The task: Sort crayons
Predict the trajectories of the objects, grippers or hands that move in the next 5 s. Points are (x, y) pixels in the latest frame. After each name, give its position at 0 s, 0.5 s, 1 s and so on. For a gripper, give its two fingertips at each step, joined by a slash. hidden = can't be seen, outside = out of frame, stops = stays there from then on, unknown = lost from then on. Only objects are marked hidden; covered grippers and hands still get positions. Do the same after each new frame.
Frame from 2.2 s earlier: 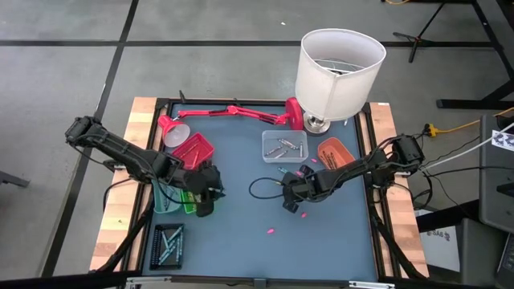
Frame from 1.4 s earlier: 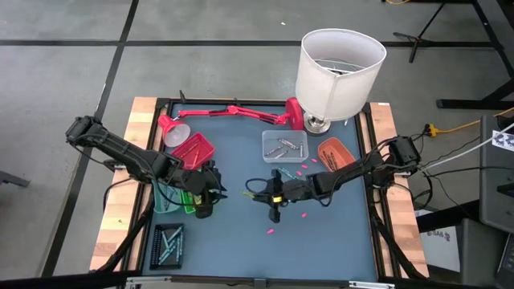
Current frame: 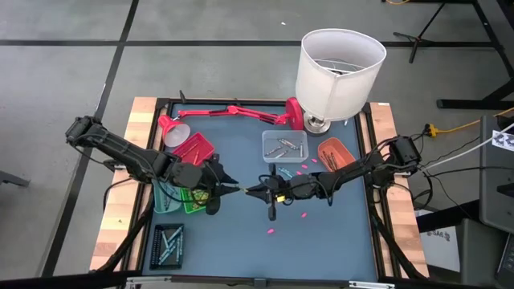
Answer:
yellow crayon: (245, 190) (244, 189) (243, 188) (243, 188) hidden hidden hidden hidden (198, 185) (198, 186) hidden
robot's left gripper: (240, 184)/(240, 189) (240, 184)/(240, 189) (240, 186)/(240, 186) (238, 188)/(238, 189) (214, 196)/(214, 197) (213, 197)/(213, 197) (196, 190)/(196, 190) (191, 187)/(192, 190) (193, 186)/(195, 190) (193, 186)/(195, 190) (205, 187)/(207, 190)
robot's right gripper: (246, 192)/(247, 191) (247, 190)/(247, 189) (247, 190)/(247, 189) (247, 192)/(247, 186) (254, 196)/(255, 189) (254, 196)/(255, 189) (258, 193)/(259, 186) (277, 182)/(280, 177) (283, 177)/(287, 173) (283, 181)/(287, 177) (284, 182)/(285, 180)

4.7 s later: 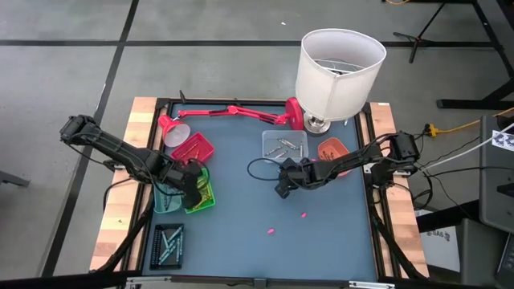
teal crayon: hidden hidden hidden hidden (243, 182) (243, 183) (243, 184) (242, 184) (241, 184) (240, 184) (208, 220)
robot's left gripper: (197, 187)/(199, 191) (209, 186)/(211, 189) (216, 186)/(217, 189) (218, 187)/(219, 189) (232, 190)/(232, 193) (243, 183)/(243, 186) (244, 183)/(244, 185) (244, 184)/(244, 185) (244, 184)/(244, 185) (243, 183)/(243, 184) (218, 212)/(218, 212)
robot's right gripper: (283, 182)/(287, 178) (284, 182)/(284, 181) (272, 190)/(272, 189) (252, 189)/(252, 188) (246, 185)/(246, 184) (246, 186)/(246, 185) (246, 186)/(246, 185) (246, 186)/(246, 185) (246, 186)/(246, 185) (246, 189)/(246, 183) (252, 199)/(252, 193)

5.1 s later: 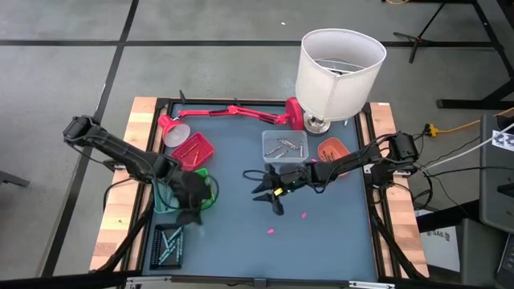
teal crayon: (201, 229) (170, 247) stops
teal crayon: hidden hidden hidden hidden hidden hidden hidden hidden hidden (267, 189) (255, 188)
robot's left gripper: (204, 222)/(204, 223) (172, 241)/(172, 242) (170, 234)/(171, 237) (176, 229)/(179, 233) (178, 229)/(180, 232) (178, 229)/(181, 233) (183, 226)/(186, 229) (194, 225)/(196, 228) (215, 198)/(216, 203) (221, 184)/(222, 190) (223, 180)/(225, 185)
robot's right gripper: (253, 200)/(252, 194) (258, 201)/(258, 195) (268, 198)/(269, 193) (287, 178)/(289, 172) (288, 174)/(291, 169) (289, 177)/(292, 172) (289, 183)/(292, 178) (288, 185)/(290, 182) (287, 185)/(288, 184) (279, 189)/(279, 189) (258, 192)/(258, 191)

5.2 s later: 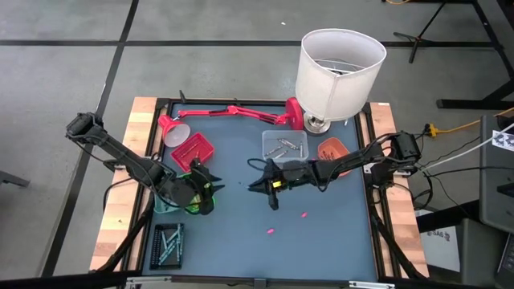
robot's left gripper: (223, 181)/(225, 186) (238, 184)/(239, 190) (244, 181)/(245, 187) stops
robot's right gripper: (250, 189)/(250, 188) (245, 185)/(245, 184) (245, 185)/(245, 184) (245, 185)/(245, 184) (245, 186)/(245, 182) (245, 188)/(245, 181) (251, 186)/(250, 180) (273, 178)/(273, 174) (305, 162)/(305, 161) (310, 164)/(310, 164) (319, 167)/(319, 167)

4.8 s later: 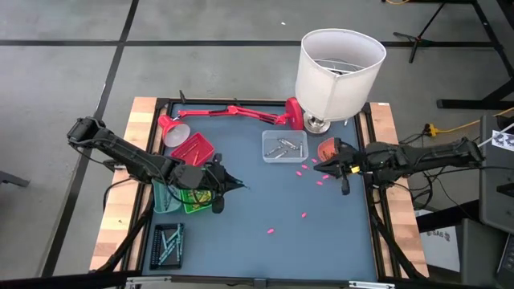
teal crayon: (244, 185) (244, 186) (243, 193) (226, 225) (178, 267) (164, 259) (163, 253) (163, 247) (162, 241) stops
robot's left gripper: (244, 184)/(244, 184) (244, 184)/(244, 185) (243, 190)/(243, 191) (229, 221)/(229, 221) (185, 261)/(185, 261) (164, 247)/(165, 247) (175, 241)/(176, 245) (202, 229)/(202, 231) (231, 193)/(231, 193) (232, 162)/(232, 162) (196, 148)/(196, 148)
robot's right gripper: (313, 169)/(313, 168) (330, 160)/(330, 159) (326, 164)/(326, 164) stops

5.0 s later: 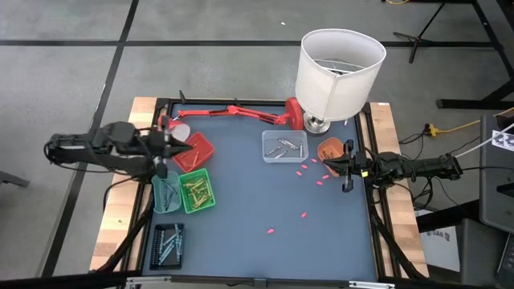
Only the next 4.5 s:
robot's left gripper: (196, 148)/(196, 148) (180, 146)/(180, 146) (185, 146)/(185, 146) (197, 153)/(197, 153) (203, 157)/(203, 157) stops

